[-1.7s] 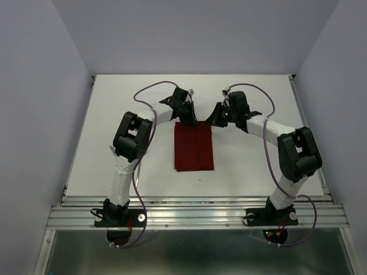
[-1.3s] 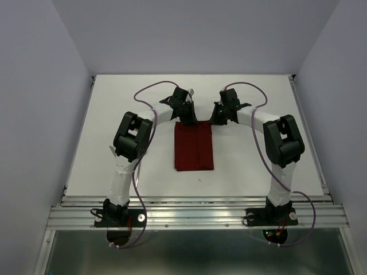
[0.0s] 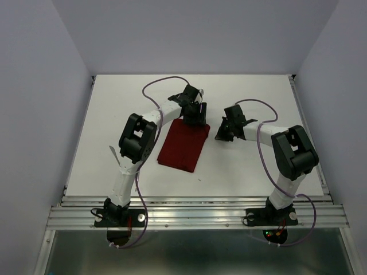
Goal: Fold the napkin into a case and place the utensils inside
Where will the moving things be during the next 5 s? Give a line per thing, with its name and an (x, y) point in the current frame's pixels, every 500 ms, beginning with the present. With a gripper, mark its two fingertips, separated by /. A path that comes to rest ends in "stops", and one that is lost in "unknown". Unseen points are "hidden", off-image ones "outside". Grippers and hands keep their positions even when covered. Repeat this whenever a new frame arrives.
dark red napkin: (183, 145) (182, 146) (181, 146) (182, 145) (182, 145) (182, 147) (183, 148) (183, 150) (185, 151) (186, 152) (186, 149)
robot's left gripper: (194, 125)/(205, 125) (194, 126)/(199, 126) (193, 125)/(197, 126) (193, 125)/(196, 125) (193, 125)/(195, 125) (191, 125)/(197, 125) (188, 121)/(195, 121) (174, 117)/(184, 116) (175, 130)/(184, 130) (184, 131)/(184, 131) (188, 129)/(188, 129)
robot's right gripper: (216, 137)/(216, 137) (210, 122)/(210, 122) (204, 127)/(204, 127) (201, 126)/(201, 126) (200, 125)/(200, 125) (199, 126)/(199, 126) (200, 126)/(200, 126) (207, 136)/(207, 136) (211, 141)/(211, 141) stops

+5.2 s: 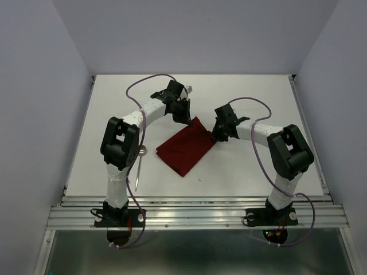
dark red napkin: (186, 147) (186, 148) (188, 149) (190, 151) (192, 151) (194, 152) (194, 152) (195, 151) (197, 154) stops
robot's left gripper: (192, 124)/(192, 124) (195, 128)/(195, 128) (203, 135)/(203, 135) (205, 133)/(205, 133) (208, 139)/(208, 139) (209, 140)/(209, 140) (210, 141)/(210, 141) (211, 141)/(211, 141) (211, 141)/(211, 141) (205, 141)/(211, 140) (201, 152)/(201, 152)
robot's right gripper: (212, 138)/(212, 138) (212, 138)/(212, 138) (212, 138)/(212, 138) (212, 138)/(212, 138) (212, 138)/(212, 138) (212, 138)/(213, 138) (212, 134)/(224, 142) (210, 134)/(219, 142) (214, 136)/(216, 137) stops

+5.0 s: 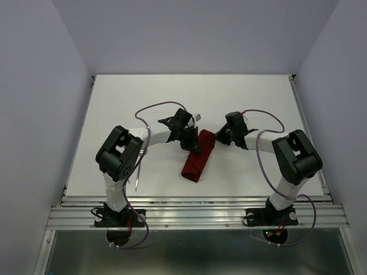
dark red napkin: (198, 156) (198, 156) (198, 156) (198, 156) (199, 156) (200, 156) (198, 151) (200, 150) (203, 150) stops
robot's left gripper: (201, 152)/(201, 152) (199, 162)/(199, 162) (196, 165)/(196, 165) (196, 165)/(196, 165) (196, 165)/(196, 165) (189, 162)/(194, 163) (179, 166)/(189, 166) (187, 167)/(187, 167) (190, 167)/(190, 167) (182, 161)/(194, 161) (184, 126)/(198, 127)
robot's right gripper: (215, 136)/(215, 136) (215, 136)/(215, 136) (208, 130)/(219, 137) (205, 147)/(214, 151) (203, 157)/(205, 158) (205, 157)/(205, 157) (203, 152)/(203, 152) (201, 150)/(206, 152) (203, 159)/(206, 160) (202, 158)/(207, 161) (227, 136)/(235, 141)

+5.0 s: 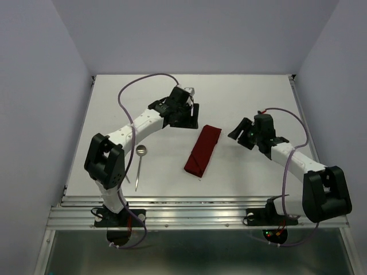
robot's left gripper: (184, 126)/(198, 127) (204, 127)/(218, 131) (212, 129)/(222, 132) (213, 133)/(220, 135) (216, 135)/(217, 135) (213, 134)/(220, 136) (216, 135)/(216, 135) (213, 131)/(213, 131) (214, 129)/(214, 129) stops
robot's right gripper: (227, 136)/(236, 141) (240, 134)/(248, 141) (243, 136)/(251, 143) (243, 136)/(251, 143) (242, 136)/(250, 143) (242, 137)/(249, 143) (241, 137)/(249, 143) (230, 137)/(236, 139) (215, 140)/(222, 140) stops

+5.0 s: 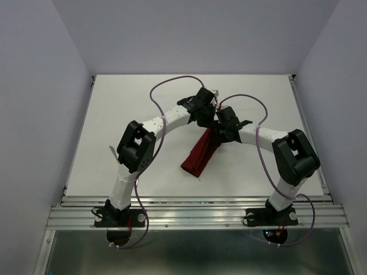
robot's left gripper: (214, 128)/(214, 128) (216, 130)/(216, 130) (215, 132)/(215, 132) (215, 132)/(215, 132) (214, 131)/(214, 131) (213, 132)/(213, 132) (213, 132)/(213, 132) (212, 134)/(212, 134) (206, 139)/(206, 139) stops
robot's right gripper: (216, 140)/(220, 139) (218, 136)/(219, 136) (217, 135)/(219, 135) (216, 134)/(218, 134) (214, 134)/(218, 134) (213, 133)/(217, 133) (214, 133)/(214, 133) (214, 135)/(214, 135) (212, 130)/(212, 130) (210, 130)/(210, 130) (209, 131)/(209, 131)

